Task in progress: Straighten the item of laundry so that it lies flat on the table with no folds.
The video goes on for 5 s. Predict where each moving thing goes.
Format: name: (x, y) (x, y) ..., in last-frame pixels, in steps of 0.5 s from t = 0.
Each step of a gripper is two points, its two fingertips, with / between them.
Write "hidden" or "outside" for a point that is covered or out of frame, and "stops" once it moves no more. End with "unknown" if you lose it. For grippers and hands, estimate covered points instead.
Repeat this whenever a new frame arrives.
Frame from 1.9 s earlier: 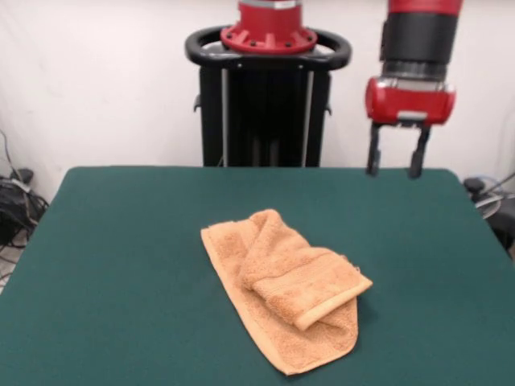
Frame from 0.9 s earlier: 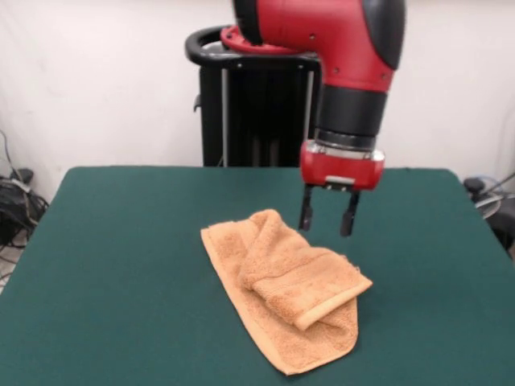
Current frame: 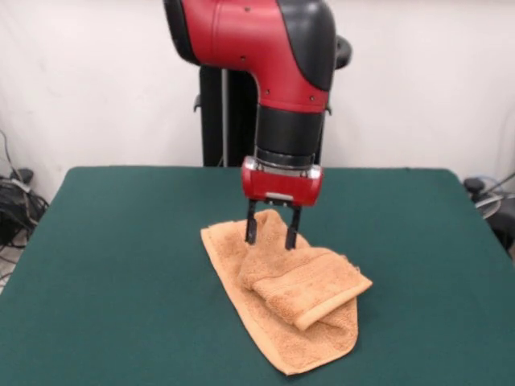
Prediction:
orange towel: (290, 288) (291, 288) (294, 288) (304, 288) (320, 282) (330, 273) (338, 266) (355, 241) (364, 202) (350, 214) (344, 216)
gripper: (288, 245)/(260, 242) (308, 265)/(282, 263) (303, 269)/(298, 268) (324, 255)/(324, 255) (354, 233)/(354, 233) (370, 219)/(370, 219) (394, 208)/(394, 208) (421, 187)/(421, 187) (397, 128)/(397, 128) (359, 162)/(359, 162) (346, 185)/(346, 185)

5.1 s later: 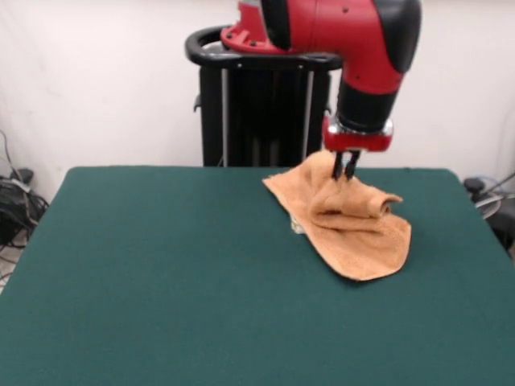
orange towel: (344, 216) (334, 206) (290, 206) (190, 228) (97, 213) (156, 242) (208, 264) (253, 260) (296, 250) (333, 251) (353, 252)
gripper: (346, 177)/(346, 177) (325, 145)/(325, 145) (275, 147)/(275, 147) (172, 120)/(172, 120) (106, 90)/(106, 90) (175, 115)/(175, 115) (256, 172)/(256, 172) (309, 185)/(309, 185) (362, 191)/(362, 191) (396, 190)/(396, 190) (420, 196)/(420, 196)

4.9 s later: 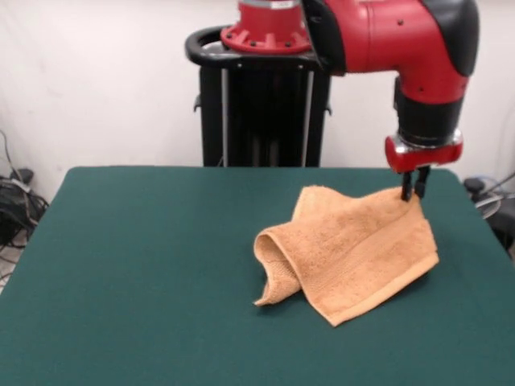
orange towel: (351, 253) (360, 251) stops
gripper: (418, 195)/(418, 195) (444, 197)/(437, 199) (464, 182)/(440, 187) (433, 166)/(408, 168) (389, 182)/(363, 180) (345, 197)/(320, 192) (308, 205)/(283, 199) (279, 219)/(256, 216) (301, 209)/(279, 208) (317, 190)/(294, 190) (335, 189)/(312, 190)

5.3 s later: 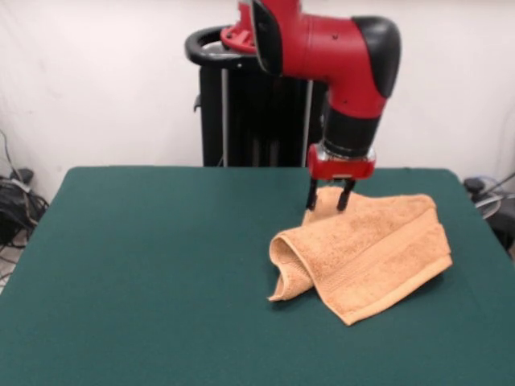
orange towel: (364, 251) (364, 251) (363, 251) (344, 247) (293, 240) (260, 245) (241, 246) stops
gripper: (340, 207)/(319, 208) (337, 216)/(316, 216) (335, 216)/(329, 217) (318, 209)/(318, 209) (240, 165)/(240, 165) (198, 158)/(198, 158) (163, 181)/(163, 181) (164, 189)/(164, 189) (172, 183)/(162, 180) (193, 175)/(169, 167) (230, 183)/(206, 176)

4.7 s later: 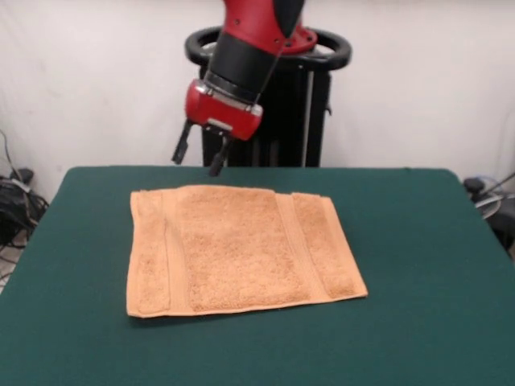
gripper: (207, 173)/(182, 165) (235, 192)/(211, 186) (243, 218)/(220, 215) (235, 227)/(212, 223) (244, 247)/(216, 239) (261, 221)/(238, 217) (265, 201)/(244, 199) stops

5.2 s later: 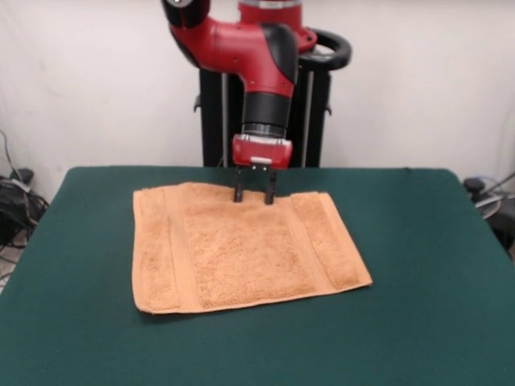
orange towel: (243, 247) (243, 251) (239, 267) (238, 269) (239, 264) (245, 250) stops
gripper: (269, 203)/(248, 201) (265, 215)/(243, 212) (256, 236)/(233, 233) (255, 239)/(231, 235) (256, 232)/(234, 227) (270, 199)/(249, 195) (275, 203)/(254, 200) (280, 205)/(257, 202) (280, 186)/(256, 183) (273, 216)/(248, 212) (262, 259)/(237, 255)

